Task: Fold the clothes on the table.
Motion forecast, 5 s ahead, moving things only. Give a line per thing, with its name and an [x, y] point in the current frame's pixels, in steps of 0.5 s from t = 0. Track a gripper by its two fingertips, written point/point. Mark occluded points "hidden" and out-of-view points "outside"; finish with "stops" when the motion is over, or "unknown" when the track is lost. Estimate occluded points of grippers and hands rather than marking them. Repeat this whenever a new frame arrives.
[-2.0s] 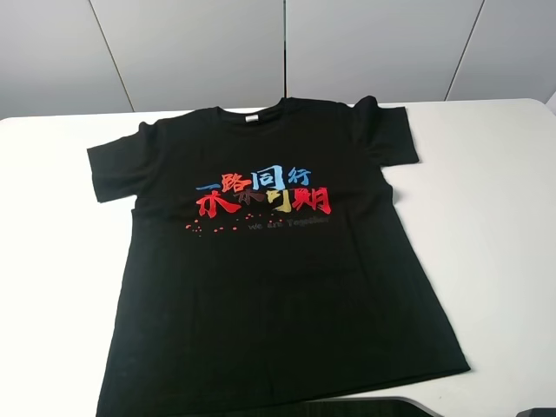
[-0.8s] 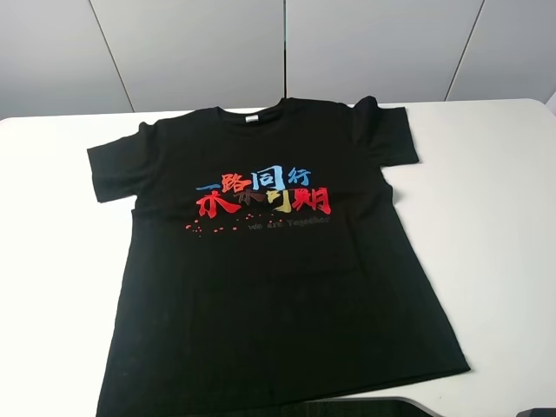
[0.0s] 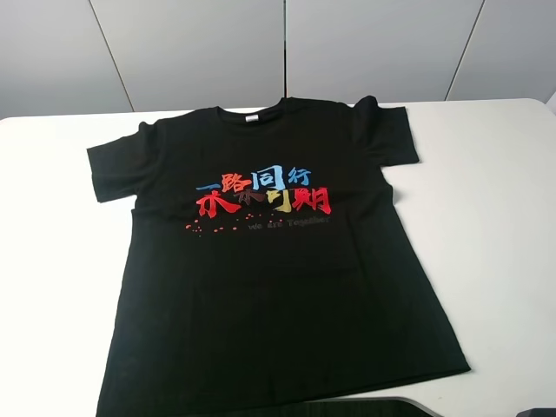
left gripper: outside [55, 155]/[62, 145] [111, 193]/[118, 187] [139, 205]/[146, 199] [144, 217]/[153, 206] [144, 222]/[154, 205] [142, 225]/[152, 204] [137, 228]/[148, 206] [137, 227]/[146, 210] [136, 225]/[141, 218] [136, 219]/[140, 216]
right gripper: outside [452, 184]/[444, 174] [417, 181]/[410, 174] [420, 186]/[414, 180] [403, 201]/[396, 191] [391, 207]/[383, 193] [388, 211]/[380, 193] [392, 213]/[384, 195] [397, 214]/[390, 200] [398, 215]/[394, 208] [398, 210]/[394, 206]

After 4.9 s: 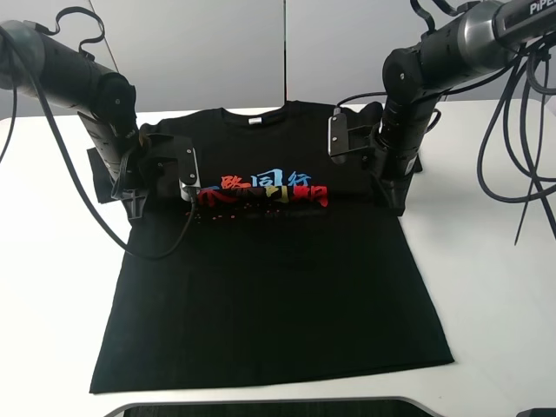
black printed T-shirt: [263, 242] [266, 233] [271, 206] [282, 132] [287, 54] [276, 124] [275, 174] [273, 181] [270, 180] [272, 165] [266, 154]
left gripper: [136, 222]/[140, 219] [135, 209]/[139, 206] [132, 175]/[136, 172] [126, 101]/[131, 98] [124, 23]/[129, 19] [111, 107]/[117, 105] [103, 202]/[110, 199] [116, 208]/[123, 205] [134, 198]/[139, 194] [145, 180]/[150, 176] [124, 162]/[129, 157]
right gripper: [398, 215]/[394, 211] [398, 194]/[394, 190] [406, 159]/[402, 155] [418, 87]/[414, 84] [420, 6]/[415, 3] [415, 96]/[408, 92] [417, 201]/[411, 198] [405, 199]/[399, 195] [389, 177]/[384, 172] [374, 149]/[369, 145] [387, 165]/[382, 161]

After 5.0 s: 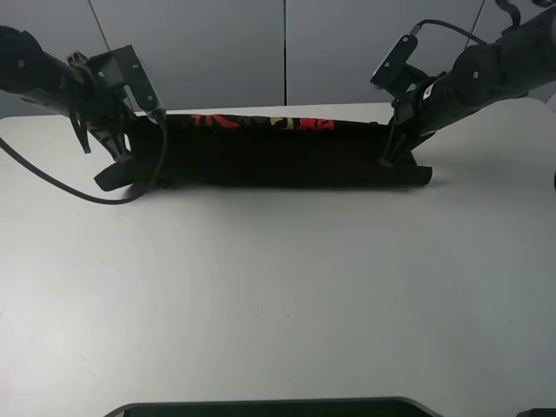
black printed T-shirt: [266, 154] [267, 159] [268, 159] [268, 160] [268, 161] [268, 161] [268, 161] [267, 160] [267, 160] [267, 160] [281, 161]
left gripper: [124, 162]/[129, 157] [140, 186]/[145, 181] [144, 184]/[151, 174] [152, 159]/[164, 136] [160, 144]/[175, 112] [162, 163]/[176, 134] [164, 182]/[176, 155] [164, 182]/[176, 155] [165, 182]/[176, 155] [165, 182]/[176, 155] [163, 173]/[174, 149]
right gripper: [387, 165]/[382, 161] [380, 177]/[376, 173] [380, 178]/[375, 169] [389, 150]/[376, 142] [395, 133]/[376, 124] [388, 150]/[373, 135] [381, 167]/[369, 145] [375, 166]/[365, 143] [372, 160]/[364, 143] [371, 152]/[365, 142] [382, 151]/[377, 144]

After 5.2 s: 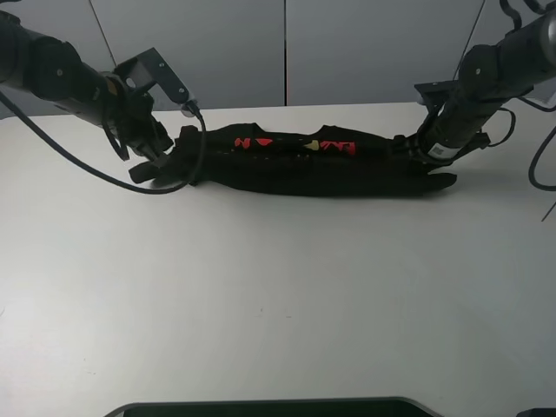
black printed T-shirt: [296, 162] [357, 166] [335, 165] [305, 160] [284, 162] [264, 164] [241, 165] [229, 166] [230, 167] [231, 168] [246, 165]
left gripper: [162, 163]/[171, 143] [147, 117]/[157, 93] [144, 108]/[155, 83] [139, 98]/[150, 70] [129, 78]/[141, 48] [127, 66]/[140, 35] [134, 67]/[148, 35] [139, 75]/[151, 43] [123, 106]/[130, 73] [132, 152]/[137, 121] [155, 175]/[159, 147]
right gripper: [394, 153]/[390, 146] [450, 128]/[445, 120] [374, 120]/[368, 112] [292, 99]/[286, 89] [250, 117]/[244, 108] [218, 132]/[212, 123] [193, 134]/[187, 125] [185, 142]/[179, 131] [206, 142]/[200, 132] [221, 142]/[215, 132] [261, 136]/[255, 128]

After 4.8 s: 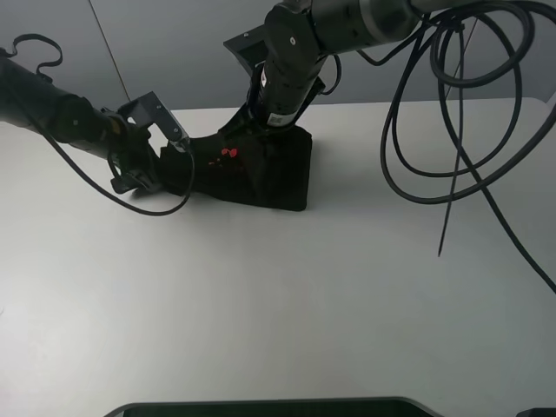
black printed T-shirt: [231, 168] [272, 159] [413, 116] [415, 124] [389, 146] [387, 147] [384, 149] [383, 149] [380, 150] stops
left gripper: [156, 190]/[162, 163] [153, 151]/[153, 121] [135, 93]/[135, 52] [128, 82]/[126, 40] [124, 72]/[122, 30] [123, 75]/[121, 34] [122, 79]/[120, 38] [117, 78]/[116, 38] [82, 35]/[83, 15] outside outside
right gripper: [224, 141]/[219, 132] [317, 125]/[311, 119] [445, 23]/[439, 12] [414, 20]/[408, 10] [334, 89]/[328, 79] [325, 86]/[318, 70] [316, 83]/[307, 60] [347, 94]/[326, 71] [349, 128]/[323, 104] outside outside

